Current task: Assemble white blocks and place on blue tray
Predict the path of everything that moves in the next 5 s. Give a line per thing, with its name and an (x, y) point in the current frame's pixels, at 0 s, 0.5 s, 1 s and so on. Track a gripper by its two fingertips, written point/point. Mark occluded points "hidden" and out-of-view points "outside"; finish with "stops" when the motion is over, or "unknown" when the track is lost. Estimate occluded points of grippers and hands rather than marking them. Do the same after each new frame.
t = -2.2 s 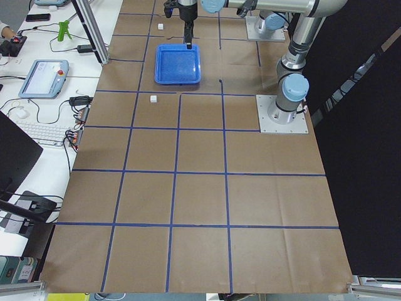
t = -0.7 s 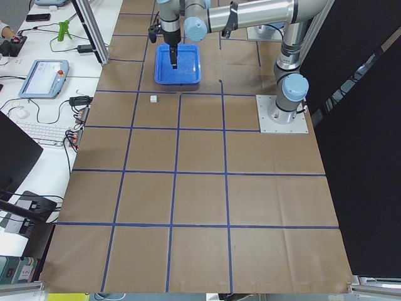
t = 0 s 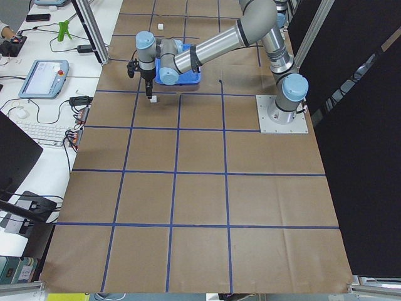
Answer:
small white block: (154, 98) (153, 98) (153, 97) (154, 91) (162, 73) (172, 64) (179, 66) stops
right gripper: (149, 98)/(150, 93) (150, 99)/(150, 94) (151, 99)/(151, 95) (154, 94)/(153, 91) (164, 73)/(160, 73) (175, 63)/(169, 64) (183, 64)/(176, 64) (185, 59)/(174, 59) (187, 54)/(172, 54) (186, 50)/(177, 46) (184, 45)/(184, 36)
left gripper: outside outside outside outside outside outside (151, 16)/(165, 17) (154, 20)/(165, 21) (156, 25)/(164, 26) (156, 23)/(164, 24) (156, 19)/(163, 19)

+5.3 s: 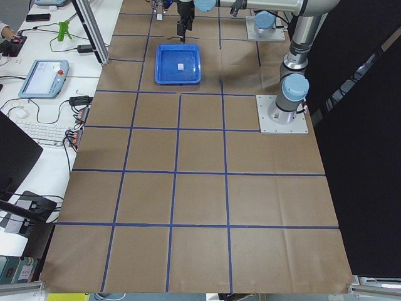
small white block: (160, 17) (168, 32) (176, 47) (179, 55) (179, 58) (180, 61) stops
right gripper: (182, 43)/(189, 30) outside outside outside (186, 27)/(186, 22) (185, 28)/(185, 23) (185, 29)/(185, 24) (184, 30)/(184, 25) (184, 32)/(184, 27) (187, 38)/(187, 33) (189, 44)/(189, 39)
left gripper: (156, 16)/(163, 16) (164, 31)/(171, 31) (173, 46)/(180, 46) (176, 54)/(183, 54) (176, 58)/(183, 58) (177, 60)/(184, 60) stops

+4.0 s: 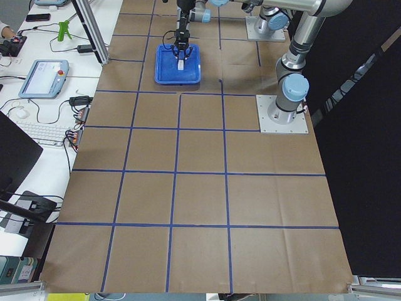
right gripper: (184, 31)/(184, 26) (186, 37)/(186, 32) (189, 43)/(189, 39) stops
left gripper: (178, 61)/(185, 62) (178, 62)/(185, 62) (178, 62)/(185, 63) (177, 62)/(186, 63) (176, 62)/(186, 63) (176, 62)/(187, 63) (173, 54)/(186, 55) (170, 45)/(184, 47) (168, 37)/(183, 39) outside outside

